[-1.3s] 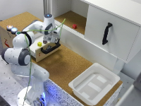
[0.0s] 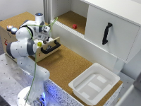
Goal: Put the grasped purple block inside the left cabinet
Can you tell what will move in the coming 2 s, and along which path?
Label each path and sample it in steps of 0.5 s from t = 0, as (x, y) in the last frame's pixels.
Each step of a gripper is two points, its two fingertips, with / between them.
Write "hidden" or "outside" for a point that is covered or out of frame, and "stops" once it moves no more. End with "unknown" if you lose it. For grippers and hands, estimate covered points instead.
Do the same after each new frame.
purple block: (45, 42) (45, 42) (45, 41) (44, 37) (43, 33)
gripper: (46, 39)/(39, 37) (47, 40)/(40, 38) (47, 40)/(42, 39) (45, 36)/(43, 35) (46, 31)/(43, 30)

